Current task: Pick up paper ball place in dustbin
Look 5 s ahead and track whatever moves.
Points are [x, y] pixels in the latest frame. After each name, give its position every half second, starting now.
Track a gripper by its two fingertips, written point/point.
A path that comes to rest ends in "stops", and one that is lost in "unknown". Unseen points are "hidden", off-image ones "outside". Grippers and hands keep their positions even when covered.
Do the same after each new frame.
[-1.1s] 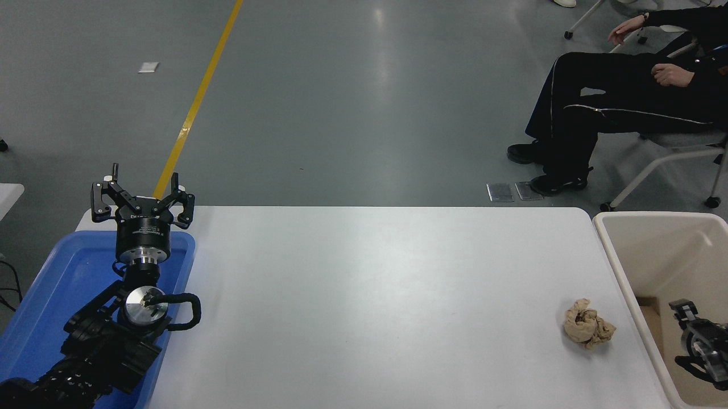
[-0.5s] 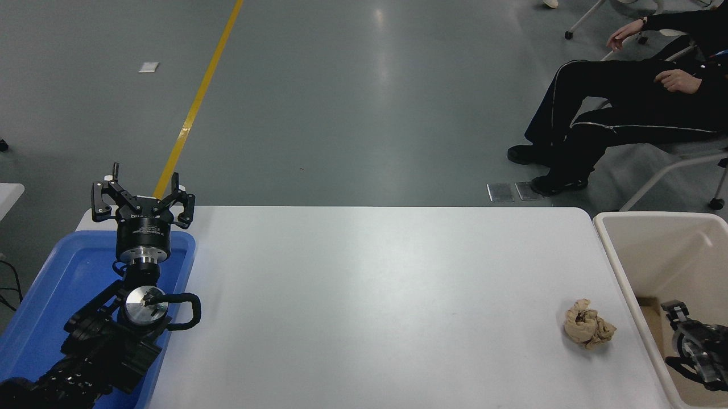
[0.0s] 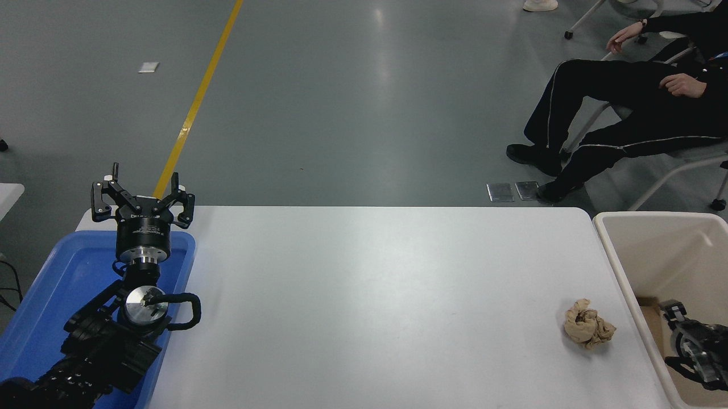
crumpled brown paper ball: [588, 326] [588, 326] [588, 326] [588, 326] [588, 326] [588, 326] [588, 326] [588, 326] [585, 326] [585, 325] [598, 309]
robot's right gripper: [672, 321]/[696, 367] [661, 282]/[687, 323] [586, 241]/[621, 276] [566, 260]/[616, 287] [561, 275]/[619, 298] [560, 266]/[621, 287] [578, 280]/[633, 306] [573, 295]/[617, 325] [564, 315]/[603, 344] [580, 328]/[580, 328] [591, 306]/[591, 306]

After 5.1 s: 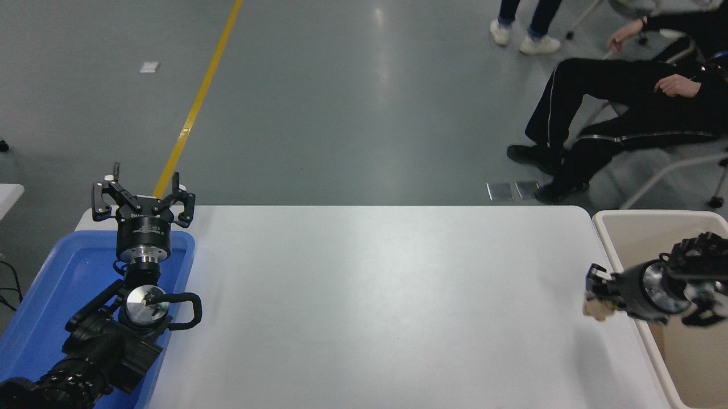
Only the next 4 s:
crumpled brown paper ball: [602, 303] [634, 281] [652, 254] [673, 270] [696, 278] hidden hidden hidden hidden
robot's right gripper: [599, 303]/[599, 303] [630, 283]/[630, 283] [640, 252]/[645, 253] [657, 274]/[664, 277] [694, 275]/[705, 282] [693, 301]/[712, 318] [682, 322]/[723, 363] [661, 280]/[695, 319] [584, 255]/[623, 288]

